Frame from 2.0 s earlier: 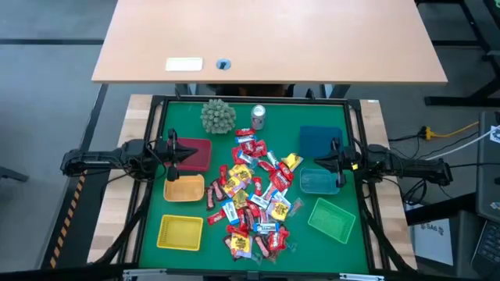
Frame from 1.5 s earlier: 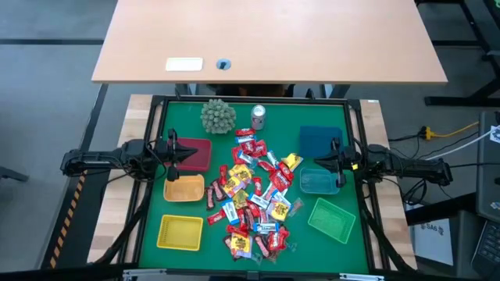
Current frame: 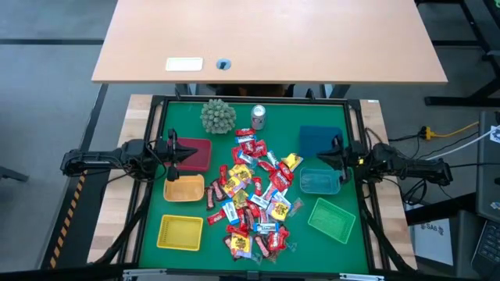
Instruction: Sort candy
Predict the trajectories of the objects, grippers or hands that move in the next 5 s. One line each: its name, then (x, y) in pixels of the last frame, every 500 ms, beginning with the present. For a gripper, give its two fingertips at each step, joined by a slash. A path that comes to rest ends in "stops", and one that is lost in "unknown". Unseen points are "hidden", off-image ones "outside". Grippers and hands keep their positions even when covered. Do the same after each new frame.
yellow candy packet: (291, 162) (291, 162) (291, 162) (291, 162) (291, 162) (291, 162) (291, 162) (291, 162) (291, 162) (289, 160) (292, 149)
robot's right gripper: (318, 156)/(317, 153) (332, 155)/(328, 143) (311, 151)/(311, 139) (291, 152)/(292, 139) (283, 149)/(286, 137) (286, 154)/(288, 143) (288, 162)/(289, 152) (290, 162)/(291, 155) (290, 159)/(290, 159) (285, 156)/(285, 155) (289, 146)/(289, 145)

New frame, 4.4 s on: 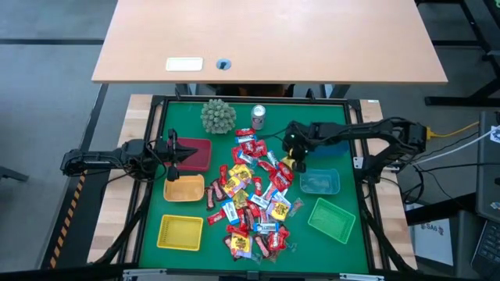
yellow candy packet: (291, 162) (288, 151) (305, 142) hidden hidden (314, 143) stops
robot's right gripper: (287, 158)/(287, 158) (285, 147)/(285, 146) (310, 133)/(310, 133) (318, 131)/(318, 131) (319, 132)/(319, 129) (305, 137)/(307, 126) (273, 140)/(273, 129) (258, 152)/(256, 142) (253, 159)/(251, 149) (252, 157)/(250, 147) (250, 156)/(248, 146)

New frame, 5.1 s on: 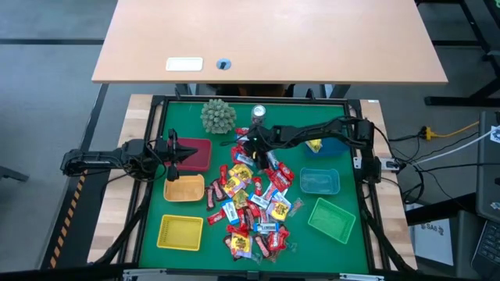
red Skittles packet: (246, 147) (245, 146) (245, 146) (266, 151) hidden hidden (311, 183) hidden (311, 183) stops
robot's right gripper: (248, 156)/(247, 146) (246, 152)/(246, 149) (249, 150)/(249, 150) (267, 158)/(267, 158) (306, 179)/(306, 179) (318, 180)/(318, 180) (320, 181)/(320, 174) (314, 183)/(315, 173) (289, 173)/(291, 164) (282, 170)/(286, 161) (283, 170)/(287, 162)

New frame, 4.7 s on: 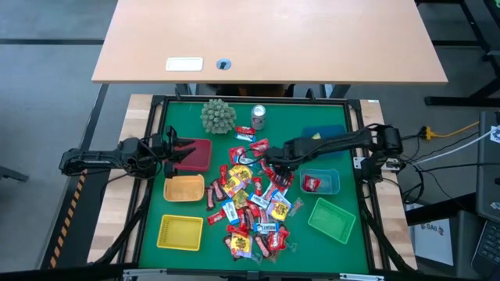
small red candy bar: (286, 171) (286, 171) (286, 171) (285, 169) hidden (205, 150) (204, 150) (203, 150) (201, 155) stops
robot's right gripper: (282, 171)/(287, 163) (284, 168)/(288, 161) (285, 169)/(287, 166) (279, 164)/(280, 162) (238, 153)/(238, 151) (203, 145)/(204, 143) (198, 147)/(199, 144) (199, 146)/(200, 143) (200, 150)/(202, 141) (231, 144)/(232, 135) (273, 144)/(275, 135)

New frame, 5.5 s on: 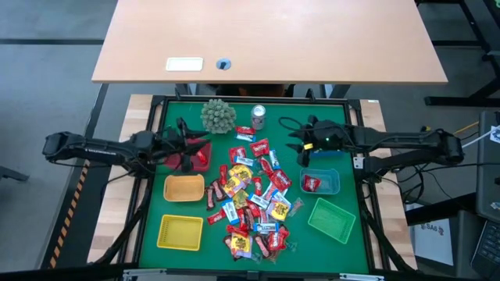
red Skittles packet: (237, 155) (237, 155) (237, 155) (237, 155) (237, 155) (237, 155) (237, 155) (239, 155) (247, 153) (256, 151) (265, 149)
robot's left gripper: (210, 134)/(212, 140) (233, 149)/(234, 155) (238, 150)/(239, 156) (233, 153)/(234, 159) (235, 154)/(236, 160) (236, 152)/(237, 160) (234, 156)/(235, 165) (234, 159)/(235, 166) (238, 160)/(238, 160) (253, 151)/(253, 151) (263, 156)/(263, 156)
robot's right gripper: (286, 144)/(289, 135) (286, 145)/(288, 136) (286, 145)/(288, 136) (286, 145)/(288, 136) (286, 145)/(288, 136) (286, 145)/(288, 136) (287, 146)/(289, 137) (287, 146)/(289, 137) (286, 146)/(289, 137) (281, 151)/(282, 142) (277, 157)/(276, 147)

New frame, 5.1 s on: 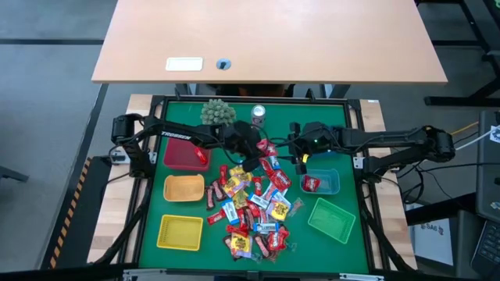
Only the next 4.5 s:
red Skittles packet: (267, 149) (274, 151) (274, 152) (274, 153) (290, 161) (305, 169) (321, 176) (323, 176) stops
robot's left gripper: (266, 156)/(266, 156) (272, 157)/(272, 157) (273, 158)/(273, 158) (273, 156)/(274, 159) (273, 155)/(274, 160) (273, 155)/(274, 161) (274, 153)/(274, 159) (275, 148)/(275, 154) (271, 138)/(272, 144) (248, 136)/(249, 142)
robot's right gripper: (277, 157)/(276, 147) (277, 156)/(275, 147) (276, 153)/(276, 149) (279, 152)/(279, 151) (308, 170)/(308, 169) (316, 175)/(316, 174) (316, 174)/(316, 173) (317, 178)/(316, 176) (315, 177)/(314, 167) (291, 153)/(291, 144)

